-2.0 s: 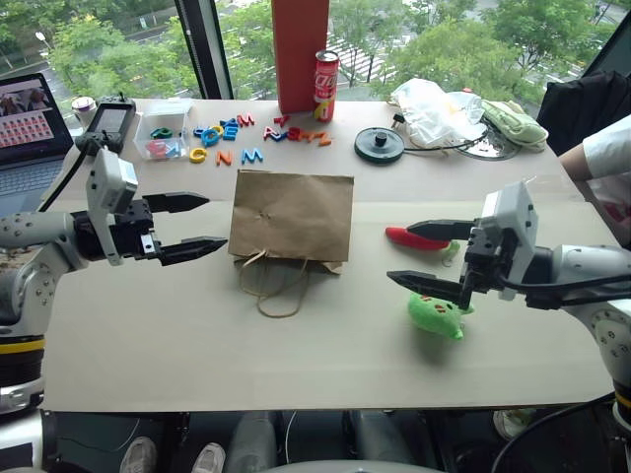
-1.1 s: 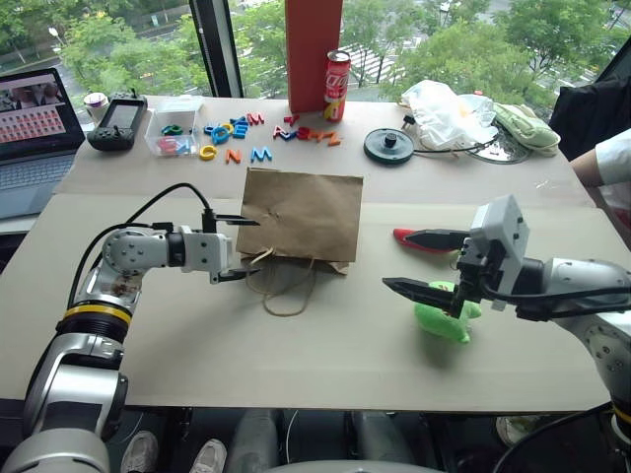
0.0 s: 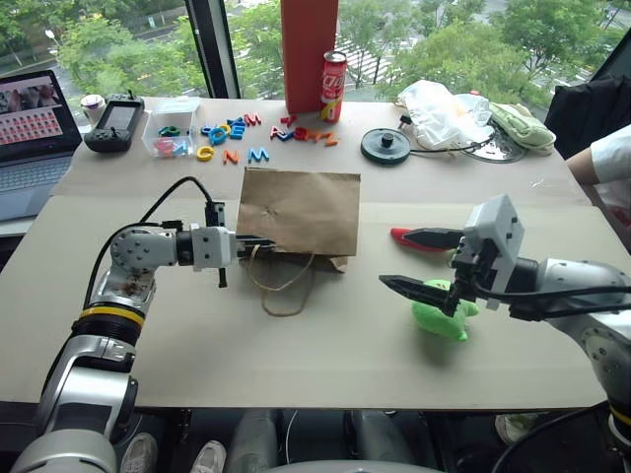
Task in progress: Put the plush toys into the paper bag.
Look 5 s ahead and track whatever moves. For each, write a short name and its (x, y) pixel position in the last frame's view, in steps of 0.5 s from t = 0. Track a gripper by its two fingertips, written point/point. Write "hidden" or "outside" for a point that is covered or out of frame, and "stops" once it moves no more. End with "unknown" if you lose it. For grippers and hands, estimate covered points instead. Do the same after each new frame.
brown paper bag: (298, 218) (308, 208) (309, 210) (308, 212) (306, 212) (309, 208) (309, 208) (309, 208) (309, 207) (311, 205) (314, 203)
green plush toy: (439, 313) (439, 313) (439, 313) (439, 313) (443, 304) (438, 311) (438, 311) (446, 306) (423, 268) (401, 225) (342, 223)
left gripper: (275, 241)/(275, 245) (280, 173)/(280, 177) (284, 175)/(284, 179) (283, 171)/(283, 175) (281, 168)/(281, 171) (282, 170)/(282, 174) (284, 176)/(284, 180) (285, 175)/(285, 179) (285, 171)/(285, 175) (286, 167)/(286, 170) (293, 157)/(293, 161)
right gripper: (402, 236)/(379, 278) (379, 241)/(357, 277) (338, 237)/(331, 246) (319, 241)/(317, 246) (317, 247)/(314, 252) (342, 230)/(338, 234) (449, 251)/(415, 277) (454, 299)/(433, 332) (434, 265)/(416, 291) (414, 226)/(399, 246) (355, 225)/(344, 241)

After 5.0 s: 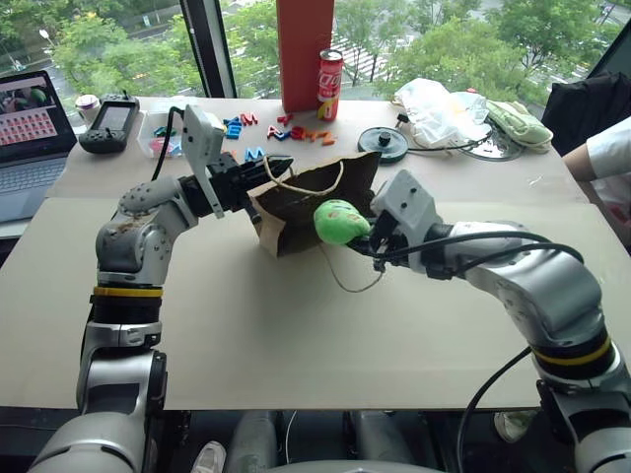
green plush toy: (342, 223) (329, 207) (319, 209) (300, 209) stops
red carrot plush toy: hidden hidden hidden (424, 238) (424, 238) (424, 232) (417, 218) (382, 201) (315, 208) (306, 206) (314, 222)
left gripper: (293, 157)/(293, 161) (301, 178)/(301, 182) (304, 181)/(304, 185) (300, 180)/(300, 184) (293, 177)/(293, 181) (292, 176)/(292, 180) (290, 176)/(290, 180) (292, 175)/(292, 179) (296, 175)/(296, 179) stops
right gripper: (355, 225)/(344, 241) (337, 205)/(330, 220) (326, 198)/(322, 217) (367, 173)/(345, 202) (433, 223)/(417, 252) (432, 225)/(420, 246) (433, 216)/(428, 226) (404, 202)/(398, 209) (329, 204)/(324, 213) (320, 192)/(312, 219) (357, 219)/(335, 243)

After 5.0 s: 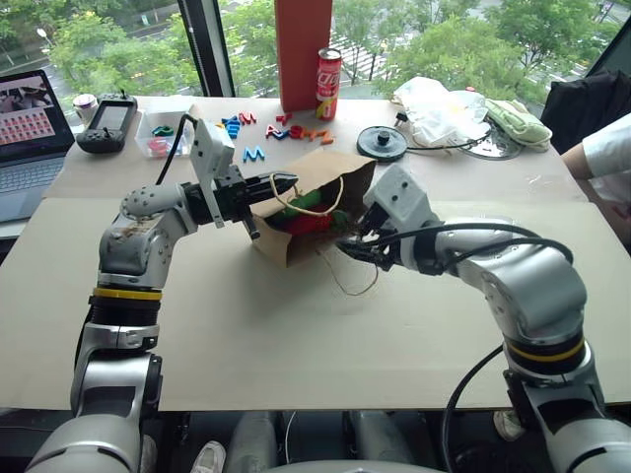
brown paper bag: (313, 205) (313, 205) (313, 205) (317, 196) (333, 211) (327, 206) stops
green plush toy: (297, 209) (297, 209) (297, 209) (312, 203) (327, 222) (319, 218) stops
red carrot plush toy: (314, 222) (314, 219) (314, 219) (333, 188) (344, 205) hidden (334, 210) stops
left gripper: (298, 176)/(298, 180) (297, 176)/(297, 180) (297, 176)/(297, 180) (309, 155)/(310, 159) (309, 167)/(311, 170) (303, 162)/(306, 167) (285, 156)/(313, 175) (232, 153)/(257, 167) (236, 188)/(260, 206) (256, 208)/(276, 236) (271, 212)/(288, 241)
right gripper: (357, 219)/(335, 243) (335, 244)/(318, 272) (329, 256)/(325, 264) (361, 193)/(357, 197) (361, 186)/(357, 190) (348, 203)/(344, 207) (368, 176)/(333, 211) (399, 141)/(360, 171) (362, 189)/(346, 202) (325, 240)/(322, 245) (325, 222)/(322, 227)

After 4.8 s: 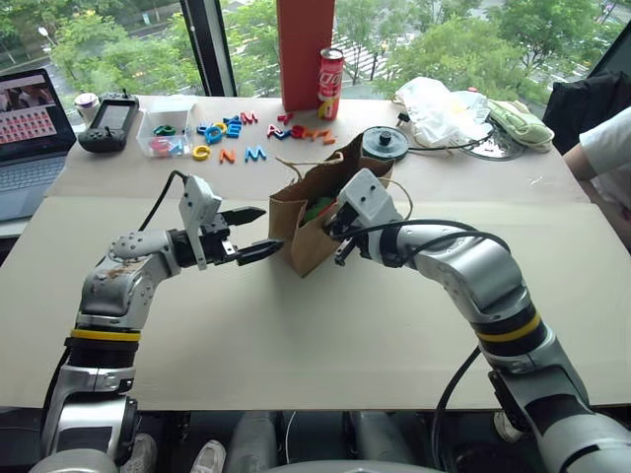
brown paper bag: (327, 206) (330, 208) (332, 210) (333, 212) (331, 212) (329, 212) (312, 171) (319, 280) stops
left gripper: (266, 211)/(284, 243) (278, 213)/(295, 238) (289, 215)/(305, 232) (307, 221)/(310, 225) (307, 220)/(309, 224) (304, 218)/(306, 222) (272, 183)/(273, 187) (282, 264)/(283, 272) (263, 249)/(263, 266) (243, 234)/(244, 260) (231, 223)/(231, 252)
right gripper: (326, 224)/(323, 229) (324, 219)/(321, 224) (321, 214)/(318, 219) (322, 212)/(320, 217) (338, 219)/(335, 223) (369, 220)/(366, 224) (429, 190)/(427, 193) (430, 193)/(428, 196) (428, 219)/(427, 222) (427, 245)/(425, 248) (423, 257)/(421, 260)

